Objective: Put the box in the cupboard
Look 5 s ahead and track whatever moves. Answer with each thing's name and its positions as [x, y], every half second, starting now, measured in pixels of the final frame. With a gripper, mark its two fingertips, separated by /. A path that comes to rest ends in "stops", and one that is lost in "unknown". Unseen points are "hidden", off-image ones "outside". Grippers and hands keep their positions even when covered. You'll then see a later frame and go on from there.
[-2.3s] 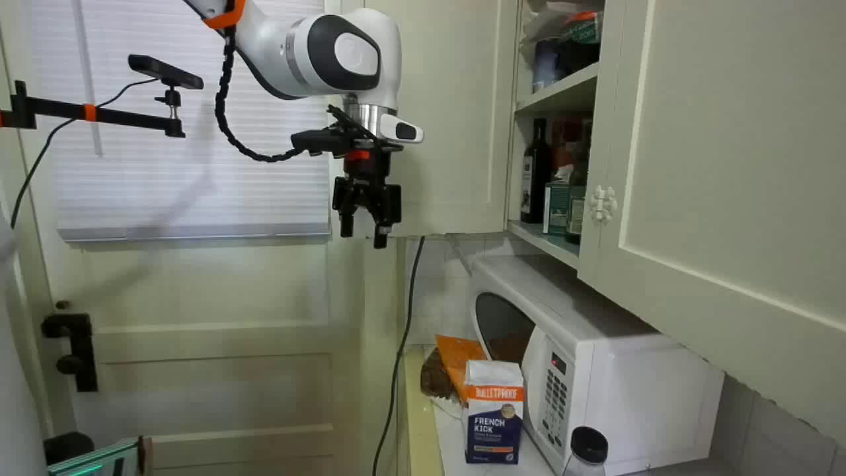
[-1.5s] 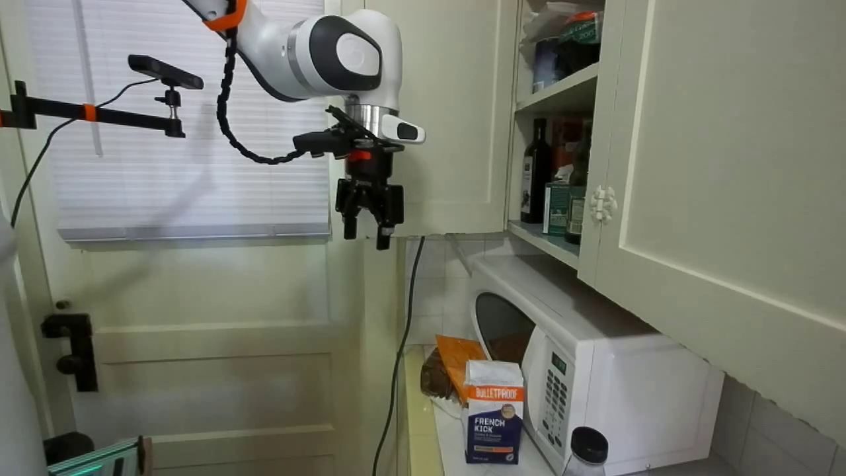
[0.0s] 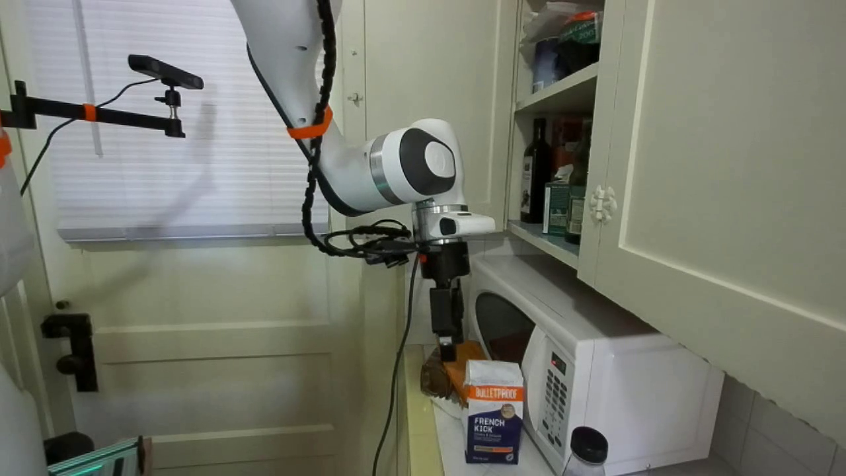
blue and white coffee bag: [494, 413] [494, 413] [494, 413] [494, 413] [494, 413] [494, 413] [487, 411] [473, 380] [469, 297] [465, 216] [471, 166]
gripper: [452, 361]/[458, 344] [450, 371]/[459, 354] [460, 374]/[467, 354] [473, 380]/[474, 356] [475, 383]/[474, 361] [475, 387]/[475, 378] [474, 387]/[474, 383] [455, 353]/[457, 351] [453, 285]/[454, 283] [450, 191]/[450, 189] [446, 159]/[446, 156]

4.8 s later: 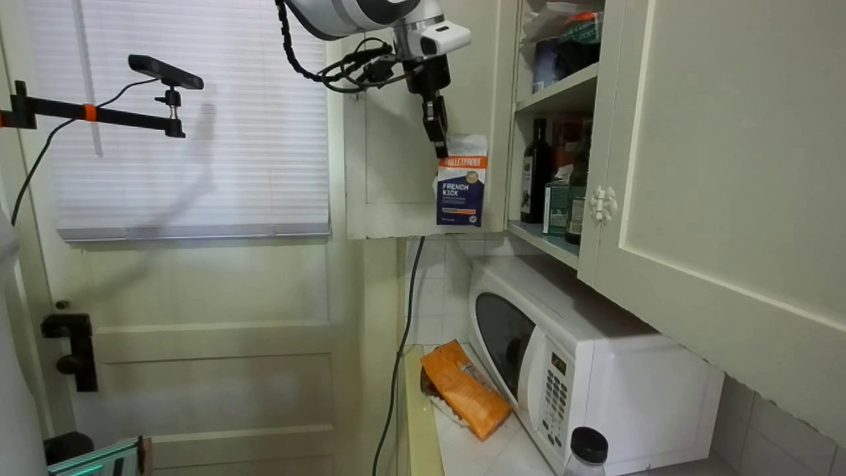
blue and white coffee bag: [461, 181] [485, 143] [508, 104] [525, 75] [527, 59] [526, 41] [540, 32] [554, 28] [555, 27] [558, 28] [575, 27]
gripper: [445, 158]/[446, 156] [449, 158]/[449, 156] [484, 93]/[482, 91] [520, 45]/[518, 44] [535, 16]/[533, 15] outside outside outside outside outside outside

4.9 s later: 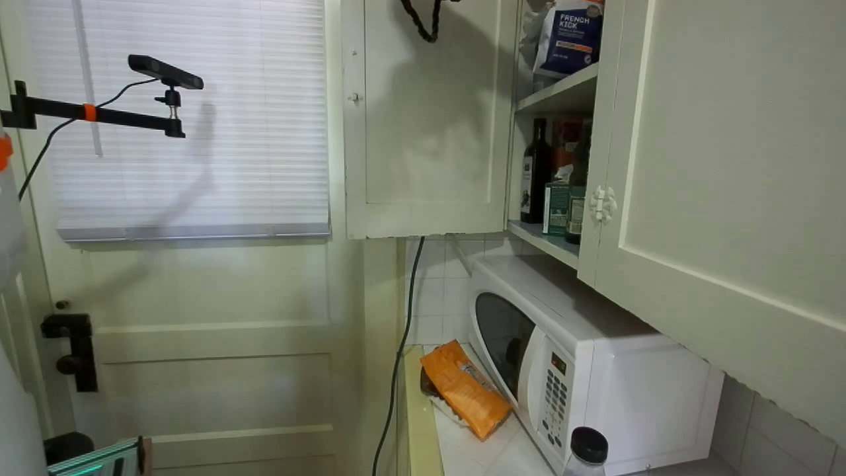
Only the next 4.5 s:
blue and white coffee bag: [572, 26] [591, 28] [605, 32] [611, 34] stops
gripper: outside outside outside outside outside outside outside outside [497, 6]/[478, 26] [438, 49]/[425, 57]

